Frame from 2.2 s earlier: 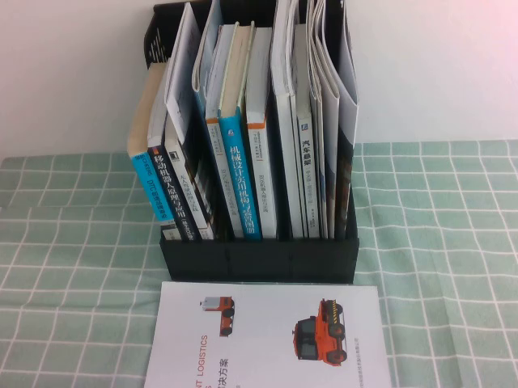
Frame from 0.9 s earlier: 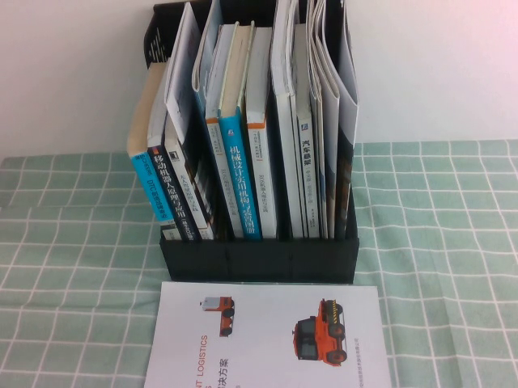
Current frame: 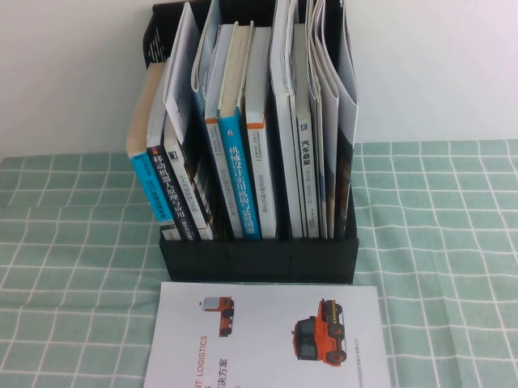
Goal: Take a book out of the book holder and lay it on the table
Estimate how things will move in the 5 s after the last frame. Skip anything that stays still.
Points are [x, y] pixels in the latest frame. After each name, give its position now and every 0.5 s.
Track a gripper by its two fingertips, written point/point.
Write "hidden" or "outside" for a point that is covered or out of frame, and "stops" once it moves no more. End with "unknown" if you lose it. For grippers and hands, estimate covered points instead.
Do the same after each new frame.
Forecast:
robot's left gripper: outside outside [89, 115]/[89, 115] [244, 37]/[244, 37] [365, 74]/[366, 74] stops
robot's right gripper: outside outside outside outside [486, 206]/[509, 182] [449, 202]/[471, 173] [352, 176]/[377, 150] [356, 179]/[384, 162] [471, 349]/[472, 348] outside outside

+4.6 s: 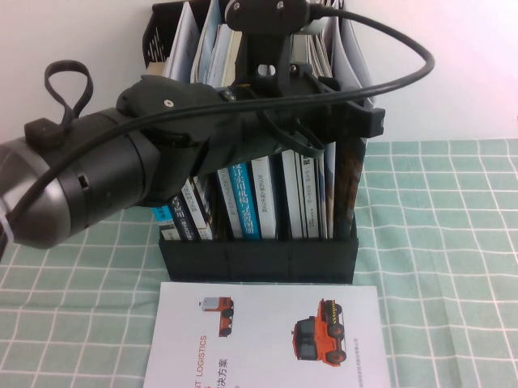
thin grey and white brochure: [353, 122] [353, 122] [355, 123] [355, 123] [355, 123] [358, 123] [367, 112] [394, 72] [403, 90] [363, 159] [276, 253]
robot's left gripper: [363, 75]/[363, 75] [363, 76]/[363, 76] [367, 79]/[367, 79] [368, 80]/[368, 80] [368, 81]/[368, 81] [368, 80]/[368, 80] [374, 86]/[374, 86] [406, 24]/[406, 24] [153, 30]/[154, 30] outside [12, 281]/[12, 281]
robot's right gripper: outside outside [482, 265]/[482, 265] [379, 232]/[404, 209] [361, 180]/[392, 159] [350, 173]/[370, 160] [362, 153]/[364, 152] [428, 49]/[430, 48] outside [405, 140]/[406, 138] [294, 278]/[295, 276]

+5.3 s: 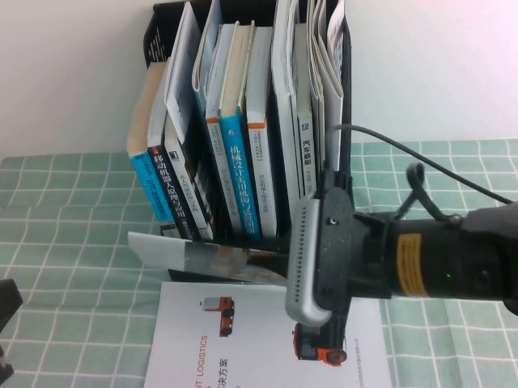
thin grey and white brochure: [247, 263] [239, 274] [247, 322] [254, 351] stops
robot's left gripper: [21, 285]/[21, 285] [21, 284]/[21, 284] [21, 283]/[21, 283] [21, 283]/[21, 283] [21, 283]/[21, 283] [21, 283]/[21, 283] [17, 275]/[17, 275] [15, 273]/[15, 273] [16, 276]/[16, 276] outside [3, 378]/[3, 378]
robot's right gripper: [252, 259]/[252, 257] [241, 270]/[241, 268] [234, 316]/[234, 265] [215, 331]/[209, 269] outside outside outside outside outside stops

